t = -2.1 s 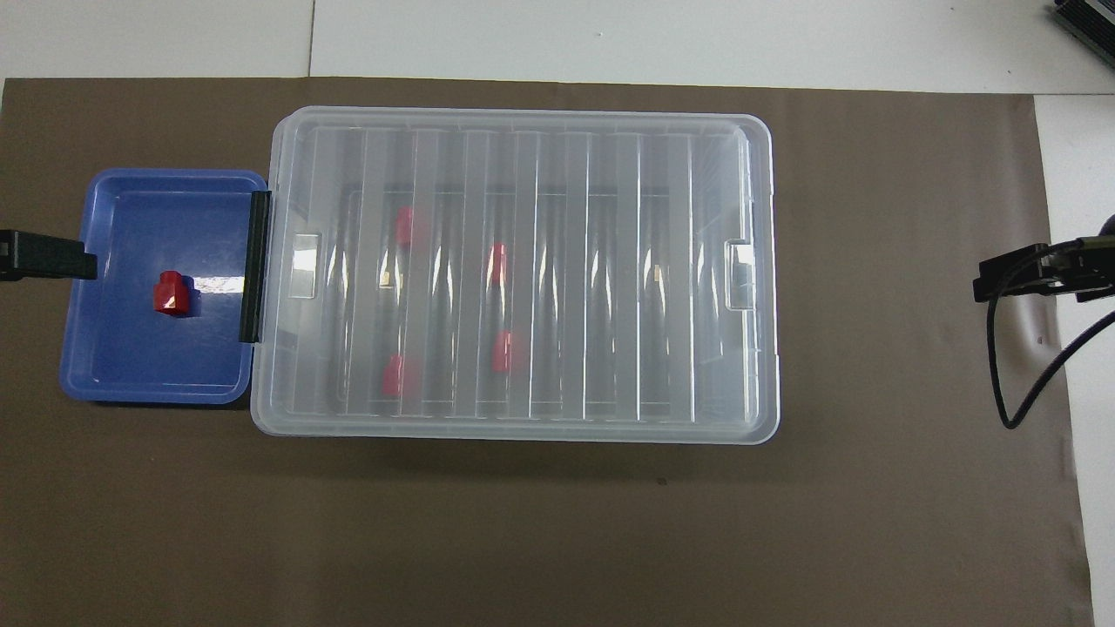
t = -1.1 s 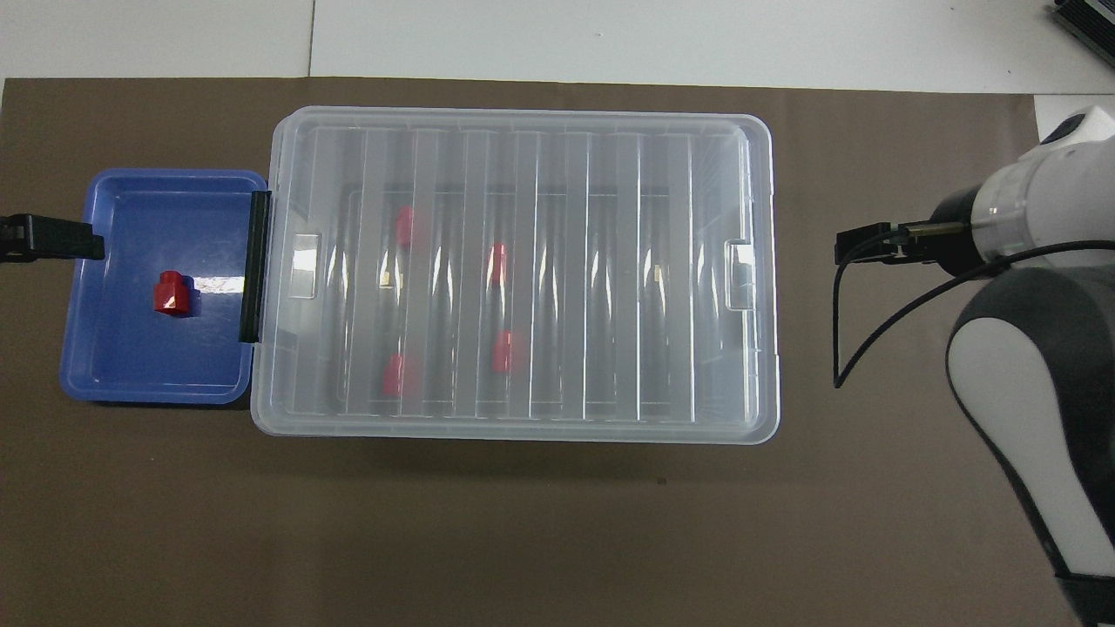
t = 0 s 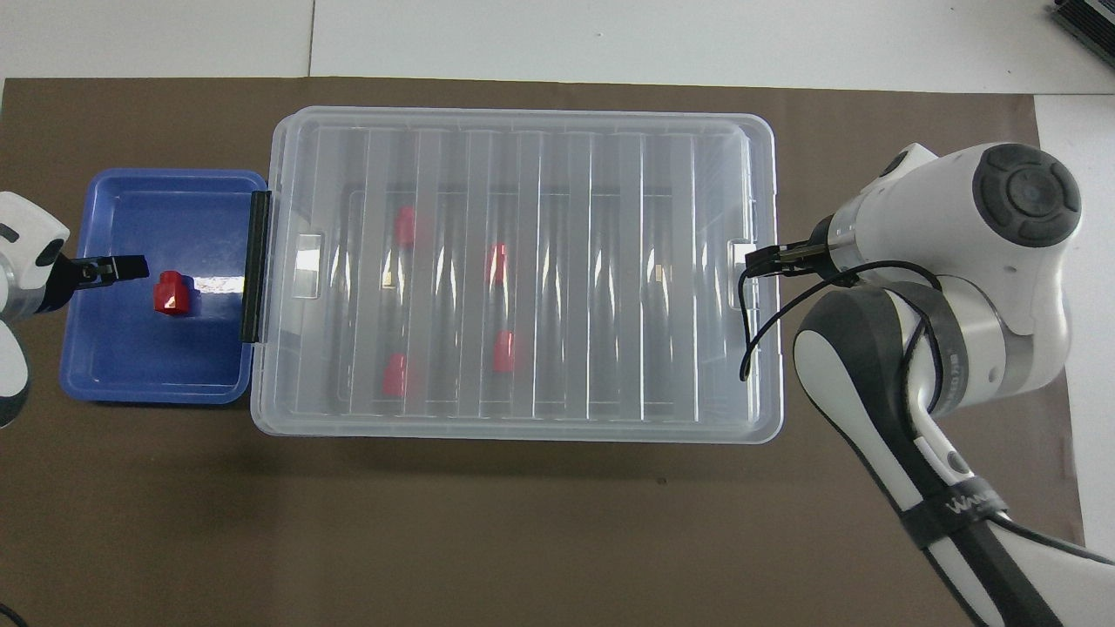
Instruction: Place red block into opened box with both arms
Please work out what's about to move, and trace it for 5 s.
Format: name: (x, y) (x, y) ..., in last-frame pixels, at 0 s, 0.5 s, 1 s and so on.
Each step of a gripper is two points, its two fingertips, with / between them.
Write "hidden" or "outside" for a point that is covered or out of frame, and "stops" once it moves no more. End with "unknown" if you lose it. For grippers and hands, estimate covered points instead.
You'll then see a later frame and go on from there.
red block: (171, 293) (171, 293) (166, 294) (154, 271) (158, 240) (203, 227) (240, 233) (267, 247) (298, 252) (345, 264) (389, 275)
clear ribbed plastic lid: (523, 273) (553, 273) (573, 272) (603, 272) (629, 272) (652, 273) (669, 273) (685, 274) stops
robot's left gripper: (137, 264)/(72, 274) (184, 287)/(127, 300) (180, 289)/(148, 297) (178, 266)/(155, 273) (123, 228)/(94, 238) (222, 210)/(195, 227) (268, 213)/(242, 228) (281, 229)/(255, 244) (331, 231)/(308, 247) (354, 244)/(332, 259) (390, 260)/(369, 273)
robot's right gripper: (839, 259)/(769, 267) (861, 251)/(788, 261) (886, 250)/(813, 258) (914, 253)/(840, 258) (946, 250)/(868, 259) (967, 248)/(887, 259) (985, 250)/(903, 261) (1008, 252)/(924, 261) (1014, 253)/(930, 262) (1038, 252)/(949, 259) (1043, 277)/(952, 272)

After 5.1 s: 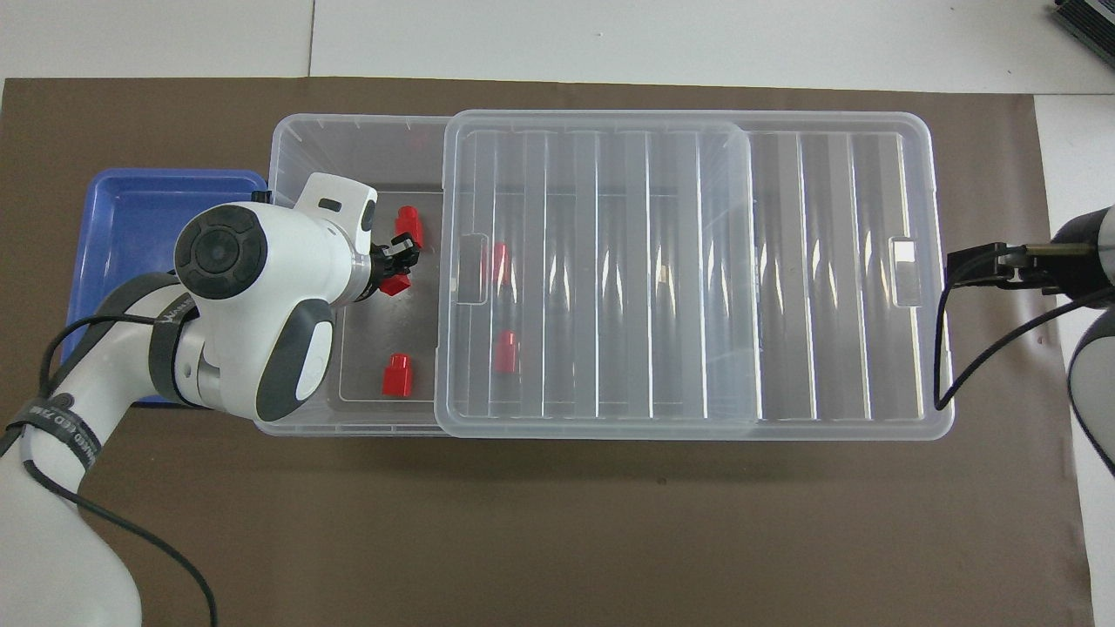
robot's left gripper: (397, 261)/(376, 274) (413, 270)/(394, 280) (413, 268)/(394, 279) (415, 261)/(396, 271) (425, 266)/(375, 291) (422, 249)/(368, 280) (406, 238)/(346, 273) (346, 232)/(277, 274) (189, 230)/(109, 279) (138, 225)/(60, 279) (50, 245)/outside
robot's right gripper: (1047, 282)/(955, 276) (1043, 301)/(951, 294) (1039, 301)/(947, 295) (1039, 301)/(947, 295) (1040, 301)/(947, 295) (1040, 302)/(948, 295) (1023, 303)/(958, 298) (1007, 283)/(1006, 283) (995, 251)/(995, 251) (953, 249)/(952, 249) (932, 247)/(931, 247)

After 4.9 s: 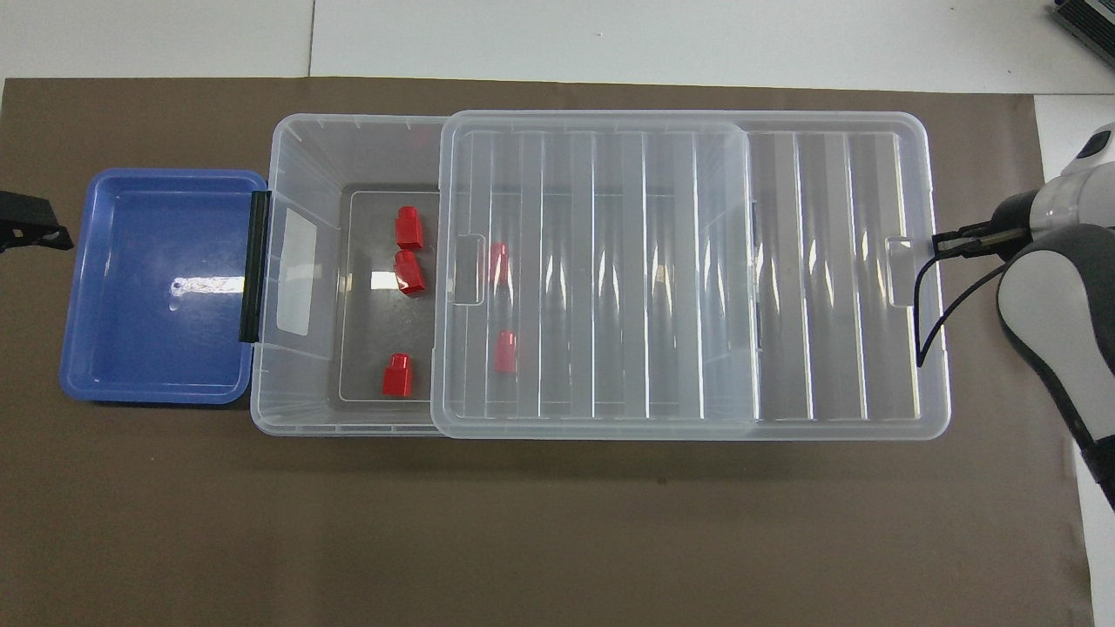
clear ribbed plastic lid: (688, 275) (642, 275) (596, 275) (564, 275) (544, 275) (527, 275) (517, 275) stops
robot's left gripper: (53, 239)/outside (79, 249)/outside (73, 254)/outside (84, 251)/outside (91, 233)/outside (90, 237)/outside stops
robot's right gripper: (938, 248)/(937, 248) (899, 246)/(898, 246) (852, 249)/(851, 249) (817, 253)/(817, 253) (804, 255)/(804, 255) (786, 260)/(786, 260) (777, 263)/(777, 263) (821, 256)/(820, 256) (925, 256)/(883, 259) (1047, 295)/(948, 293) (1045, 301)/(950, 297)

